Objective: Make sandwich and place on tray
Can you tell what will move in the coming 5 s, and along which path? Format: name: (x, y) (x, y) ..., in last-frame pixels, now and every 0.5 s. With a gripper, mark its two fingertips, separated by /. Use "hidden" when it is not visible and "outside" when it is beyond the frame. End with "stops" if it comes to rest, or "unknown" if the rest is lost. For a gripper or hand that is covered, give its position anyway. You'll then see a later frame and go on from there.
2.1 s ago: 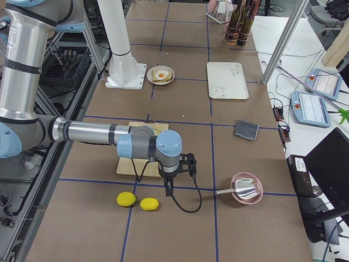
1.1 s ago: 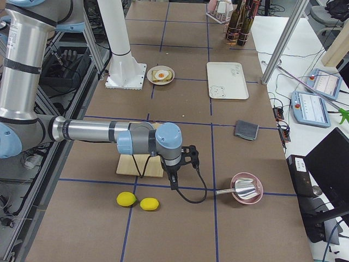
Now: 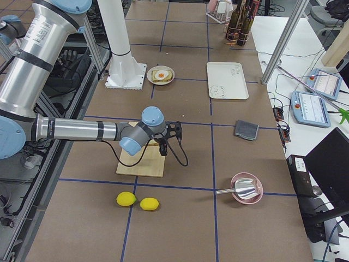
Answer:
top bread slice: (150, 137) (150, 137) (150, 137) (150, 137) (150, 137) (150, 137) (151, 129) (156, 108) (163, 84) (163, 74) (162, 72)
robot's right gripper: (165, 138)/(166, 153) (157, 137)/(157, 152) (152, 138)/(153, 152) (151, 139)/(152, 149) (151, 139)/(151, 148) (151, 141)/(151, 143) (152, 135)/(152, 136) (156, 111)/(157, 112) (166, 86)/(166, 87) (162, 74)/(162, 75) (163, 73)/(163, 74)

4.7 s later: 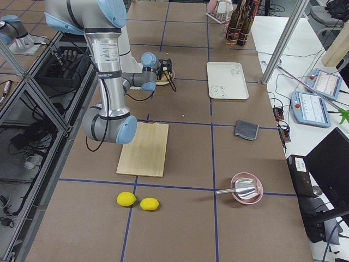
robot's left gripper: outside outside outside outside outside outside (198, 5)/(192, 6) (185, 28)/(181, 30) (170, 51)/(168, 53) (165, 64)/(165, 66) (164, 67)/(164, 69)
robot's right gripper: (162, 74)/(162, 74) (164, 73)/(164, 73) (166, 72)/(166, 78) (172, 71)/(172, 83) (185, 85)/(187, 96) (190, 113)/(195, 125) (175, 150)/(179, 166) (165, 163)/(165, 182) (165, 168)/(165, 187) stops

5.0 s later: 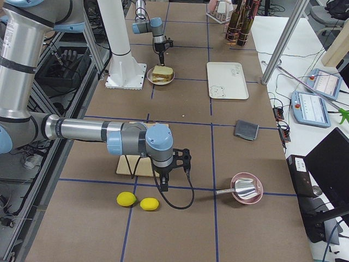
top bread slice: (162, 71) (171, 68) (180, 65) (192, 63) (223, 64) (228, 70) (231, 73) stops
round white plate: (161, 75) (169, 73) (177, 70) (188, 68) (219, 70) (226, 76) (228, 79) stops
bread slice with fried egg: (161, 76) (170, 73) (178, 70) (190, 68) (220, 69) (227, 76) (229, 78) stops
robot's left gripper: (164, 67)/(164, 69) (164, 69)/(164, 69) (165, 65)/(165, 65) (188, 61)/(188, 61) (218, 60)/(218, 60) (227, 67)/(227, 67) (227, 67)/(227, 68) (221, 54)/(220, 57) (204, 30)/(201, 34) (196, 4)/(192, 8) outside

